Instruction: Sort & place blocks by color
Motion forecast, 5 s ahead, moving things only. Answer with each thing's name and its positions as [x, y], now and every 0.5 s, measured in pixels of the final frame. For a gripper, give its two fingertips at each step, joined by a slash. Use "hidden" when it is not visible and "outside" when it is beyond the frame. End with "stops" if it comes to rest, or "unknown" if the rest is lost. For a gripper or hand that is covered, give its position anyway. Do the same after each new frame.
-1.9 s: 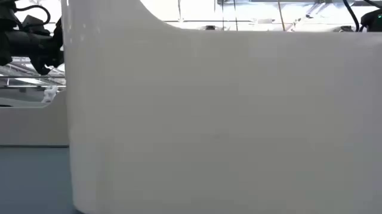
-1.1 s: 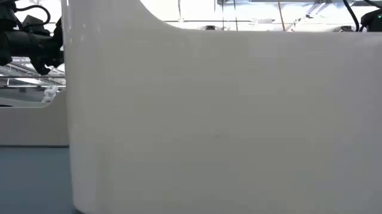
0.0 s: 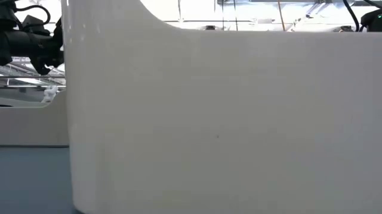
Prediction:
right gripper: outside outside [301, 71]/[301, 46] [298, 65]/[298, 38] [291, 61]/[292, 33] [277, 61]/[276, 34] [265, 73]/[260, 51] [256, 79]/[246, 63] [254, 91]/[242, 79] [254, 105]/[240, 97] [256, 109]/[246, 103]

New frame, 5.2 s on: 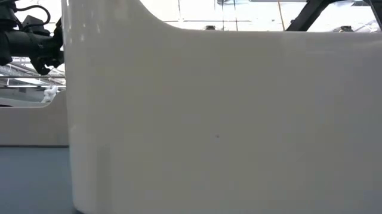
purple block: hidden hidden hidden [212, 14] [212, 26] hidden hidden hidden hidden hidden hidden
right gripper: [257, 110]/[249, 105] [252, 103]/[245, 97] [223, 56]/[220, 46] [211, 18]/[212, 8] [240, 43]/[236, 28] [295, 62]/[284, 44] [317, 68]/[304, 50] [339, 74]/[325, 56] [348, 84]/[333, 67] [356, 93]/[342, 78] [360, 100]/[345, 85]

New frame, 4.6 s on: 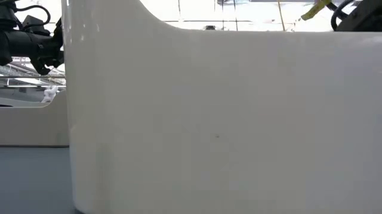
white plastic bin: [230, 118] [230, 118] [230, 118] [204, 110] [188, 118] [186, 120] stops
green cylinder block: hidden hidden hidden hidden [267, 12] hidden hidden hidden hidden [233, 13] [242, 21]
left gripper: [93, 51]/[93, 33] [93, 51]/[93, 33] [93, 51]/[93, 33] [93, 51]/[93, 33] [93, 53]/[93, 35] [93, 54]/[93, 35] [93, 54]/[93, 35] [93, 56]/[93, 33] [94, 57]/[93, 29] [94, 55]/[94, 23] [94, 50]/[94, 16]
right gripper: [358, 95]/[343, 80] [360, 101]/[345, 86] [361, 106]/[348, 92] [321, 65]/[313, 48] [272, 28]/[265, 9] outside outside outside [207, 9]/[207, 0] [218, 30]/[217, 1] [228, 41]/[228, 2]

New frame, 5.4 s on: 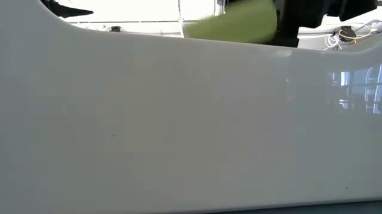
left gripper: [94, 48]/[94, 12] [94, 48]/[94, 12] [99, 43]/[97, 5] [117, 46]/[120, 12] [129, 67]/[145, 44] [125, 85]/[144, 74] [121, 100]/[140, 92] [120, 104]/[134, 100] [128, 85]/[138, 79] [133, 66]/[142, 58] [135, 54]/[143, 45]
right gripper: [222, 44]/[226, 2] [205, 34]/[217, 0] [201, 1]/[210, 0] [218, 19]/[222, 12] [243, 56]/[237, 41] [246, 76]/[234, 60] [243, 78]/[230, 63] [242, 78]/[230, 64] [240, 78]/[228, 63] [235, 75]/[225, 59] [231, 70]/[222, 53]

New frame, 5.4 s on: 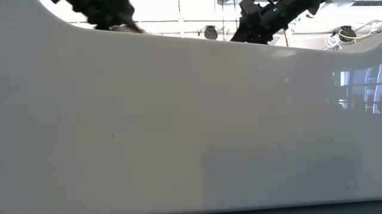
left gripper: [136, 45]/[144, 34] [126, 58]/[135, 49] [117, 70]/[126, 63] [107, 83]/[116, 77] [113, 89]/[123, 83] [118, 95]/[129, 89] [124, 98]/[135, 93] [128, 94]/[137, 88] [154, 49]/[158, 41] [182, 0]/[183, 0] [188, 3]/[190, 1]
right gripper: [227, 66]/[219, 48] [225, 64]/[219, 46] [224, 62]/[219, 44] [223, 59]/[218, 42] [221, 53]/[217, 36] [219, 46]/[216, 30] [217, 41]/[215, 26] [218, 41]/[215, 26] [219, 40]/[215, 26] [215, 26]/[214, 10] [210, 13]/[212, 0]

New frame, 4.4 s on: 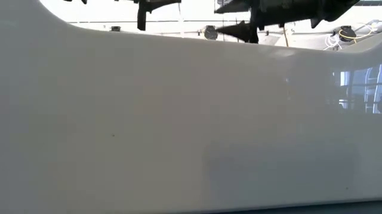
purple block: hidden hidden [194, 11] [194, 12] [195, 12] [200, 24] hidden hidden hidden hidden hidden
left gripper: [181, 1]/[182, 0] [186, 0]/[187, 0] [196, 17]/[199, 4] [196, 19]/[199, 5] [196, 18]/[199, 5] [195, 24]/[200, 2] [178, 49]/[195, 29] [151, 54]/[173, 33] outside outside outside
right gripper: [215, 30]/[214, 12] [213, 12]/[214, 0] [199, 16]/[202, 0] [196, 21]/[200, 0] [195, 16]/[197, 1] [197, 28]/[197, 15] [263, 46]/[261, 39] [310, 81]/[303, 73] [310, 83]/[302, 74] [310, 84]/[301, 75] [310, 87]/[296, 73]

